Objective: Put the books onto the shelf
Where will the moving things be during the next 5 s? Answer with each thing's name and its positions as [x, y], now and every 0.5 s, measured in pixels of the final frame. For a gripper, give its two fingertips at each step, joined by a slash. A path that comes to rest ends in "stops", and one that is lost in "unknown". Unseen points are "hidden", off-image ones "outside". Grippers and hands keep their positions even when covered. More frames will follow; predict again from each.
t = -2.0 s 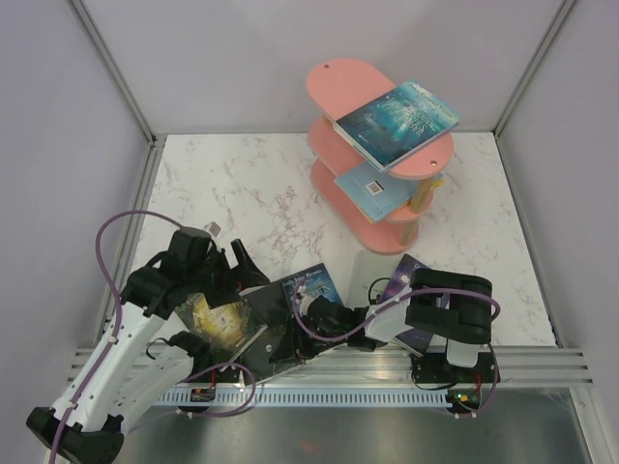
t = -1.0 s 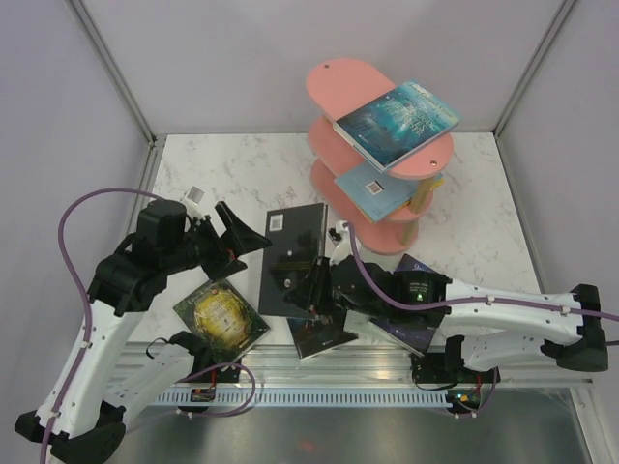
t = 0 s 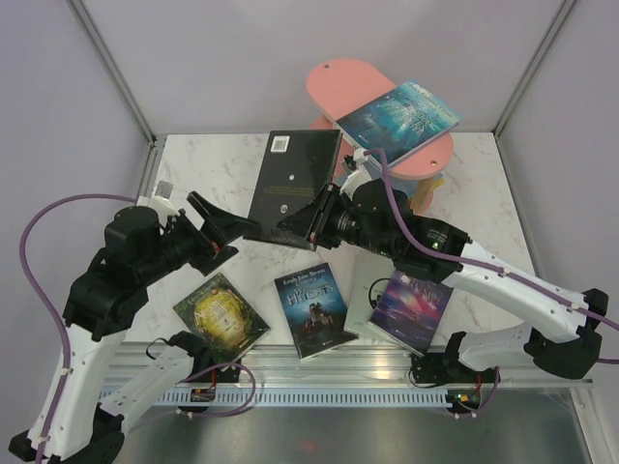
black book: [294, 188] [275, 181] [261, 169] [256, 162] [262, 169] [287, 174] [308, 160] [331, 167] [353, 173] [373, 178] [375, 179]
robot's left gripper: [238, 245]/[255, 221] [241, 233]/[248, 209] [236, 189]/[237, 184] [234, 174]/[236, 170] [239, 182]/[242, 178] [263, 178]/[264, 174] [288, 164]/[288, 160] [342, 168]/[344, 165] [364, 171]/[366, 167] [369, 169]/[372, 165] [337, 175]/[357, 158]
robot's right gripper: [280, 224]/[285, 226] [266, 213]/[269, 216] [245, 200]/[247, 205] [247, 190]/[256, 210] [301, 202]/[313, 214] [427, 195]/[430, 206] [457, 202]/[458, 216] [457, 203]/[459, 218] stops

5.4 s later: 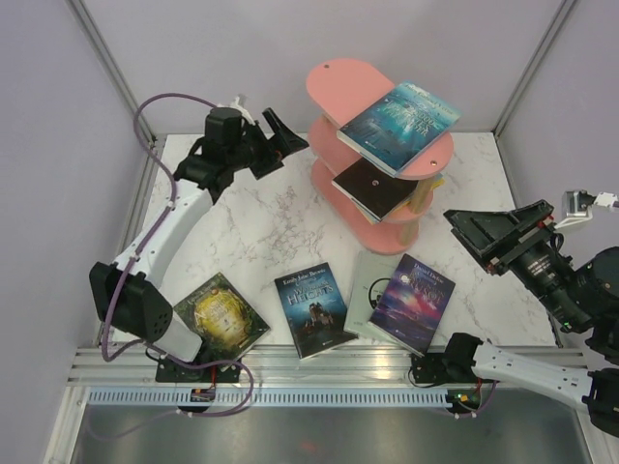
dark blue Wuthering Heights book: [315, 309] [315, 309] [315, 309] [315, 309] [315, 309] [316, 309] [318, 306] [321, 303] [313, 288] [304, 271] [296, 257]
purple book: [411, 304] [411, 304] [411, 304] [411, 304] [411, 304] [411, 303] [412, 303] [413, 303] [416, 304] [420, 305] [424, 306]
robot's left gripper: [284, 162]/[307, 144] [254, 258]/[277, 244] [258, 308]/[279, 293] [264, 326]/[287, 311] [281, 327]/[302, 312] [298, 324]/[308, 314] [304, 317]/[312, 308] [315, 313]/[316, 310] [308, 285]/[311, 283] [286, 280]/[289, 279] [283, 270]/[284, 270]
robot's right gripper: [444, 210]/[452, 225] [334, 258]/[365, 260] [318, 299]/[350, 293] [331, 316]/[363, 309] [334, 315]/[366, 309] [335, 315]/[366, 310] [335, 315]/[366, 310] [334, 316]/[365, 311] [321, 296]/[353, 290] [312, 273]/[344, 267] [303, 258]/[334, 253]

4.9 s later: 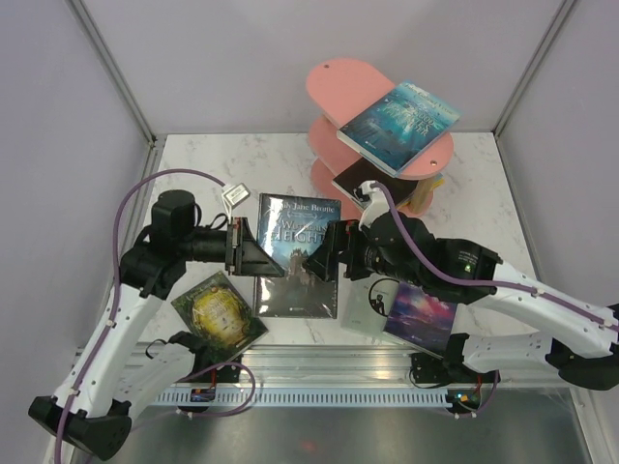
dark blue Wuthering Heights book: [297, 256] [295, 263] [305, 247] [326, 168] [300, 166] [288, 165] [288, 165] [288, 171] [282, 189] [280, 202] [288, 193]
robot's left gripper: [283, 272]/[284, 272] [277, 281]/[276, 282] [277, 245]/[279, 244] [259, 225]/[258, 211] [257, 191]/[254, 183] [264, 177]/[259, 162] [264, 176]/[260, 164] [260, 174]/[258, 165] [256, 182]/[256, 175] [251, 202]/[253, 196] [261, 189]/[262, 184]
robot's right gripper: [306, 261]/[338, 256] [297, 254]/[301, 253] [301, 241]/[306, 240] [327, 158]/[333, 161] [292, 163]/[297, 166] [289, 157]/[294, 161] [290, 156]/[295, 160] [289, 159]/[294, 163] [301, 172]/[325, 184] [359, 137]/[381, 151] [385, 143]/[407, 158]

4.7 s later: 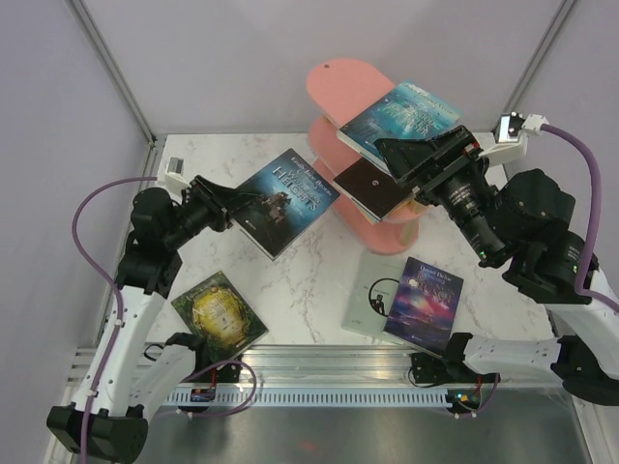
dark blue Wuthering Heights book: [282, 203] [293, 185] [338, 180] [350, 180] [362, 180] [373, 180] [373, 181] stops
robot's left gripper: [255, 197]/[256, 192] [267, 180]/[268, 175] [313, 174]/[314, 168] [349, 165]/[352, 160] [367, 162]/[369, 157] [349, 177]/[365, 155] [294, 168]/[314, 145] [191, 235]/[209, 205] [179, 300]/[200, 270] [174, 310]/[195, 283] [206, 300]/[231, 278]
robot's right gripper: [379, 139]/[400, 154] [398, 144]/[420, 160] [428, 145]/[447, 163] [462, 152]/[478, 172] [462, 155]/[479, 174] [457, 157]/[473, 177] [427, 163]/[444, 178] [252, 233]/[284, 227] [246, 302]/[273, 293] [276, 308]/[303, 300] [286, 296]/[312, 289]

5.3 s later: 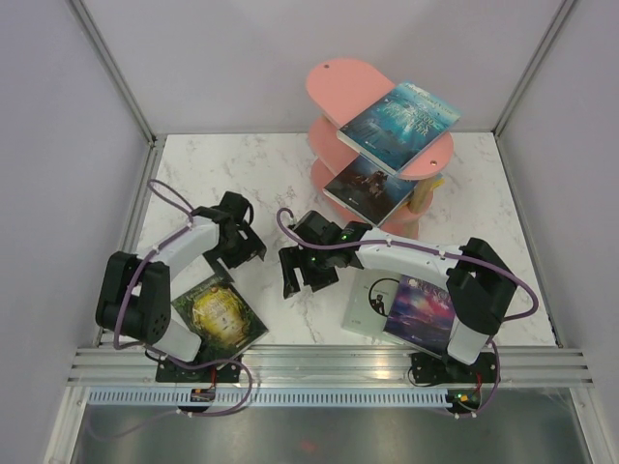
green and yellow book: [220, 318] [220, 318] [234, 311] [264, 296] [276, 291] [275, 286] [274, 283] [271, 263] [268, 238] [270, 216] [271, 210]
robot's left gripper: [234, 279]/[260, 260] [168, 293]/[182, 263] [189, 314]/[192, 286] [236, 278]/[249, 252] [229, 294]/[251, 273] [252, 288]/[269, 269] [264, 288]/[272, 281] [269, 280]/[271, 278] [264, 240]/[265, 238] [262, 206]/[263, 204] [267, 203]/[267, 201]
robot's right gripper: [287, 295]/[313, 289] [292, 301]/[318, 295] [304, 304]/[330, 297] [312, 307]/[338, 300] [312, 308]/[333, 308] [299, 301]/[306, 304] [294, 302]/[301, 305] [288, 299]/[310, 306] [290, 285]/[315, 288] [308, 253]/[335, 255] [300, 223]/[328, 225]

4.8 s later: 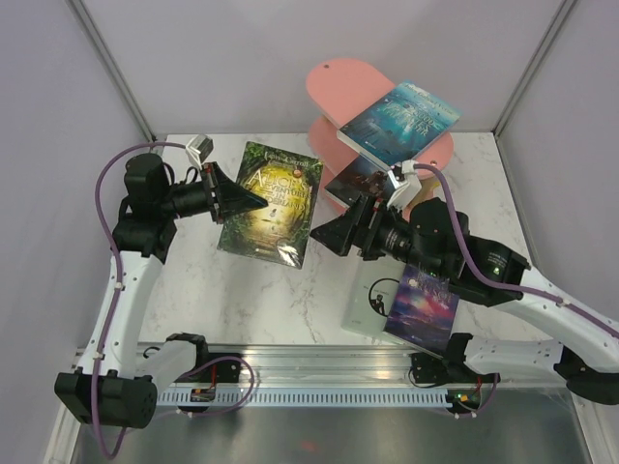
green and yellow book: [271, 204] [270, 216] [272, 225] [280, 212] [290, 179] [274, 175] [264, 168] [273, 168] [284, 152] [284, 142] [273, 140]
robot's left gripper: [266, 204]/[266, 202] [266, 213]/[266, 211] [265, 224]/[262, 219] [245, 210]/[245, 191] [247, 219]/[245, 196] [250, 207]/[245, 189] [246, 187]/[243, 175] [243, 187]/[238, 172] [240, 181]/[237, 169] [251, 173]/[249, 165] [253, 154]/[252, 150]
robot's right gripper: [313, 230]/[340, 231] [288, 214]/[315, 216] [286, 206]/[288, 206] [317, 170]/[320, 171] [312, 156]/[314, 157] [290, 160]/[292, 162] [279, 157]/[281, 159] [287, 158]/[289, 160] [307, 141]/[309, 143] [303, 135]/[305, 138] [294, 135]/[296, 137]

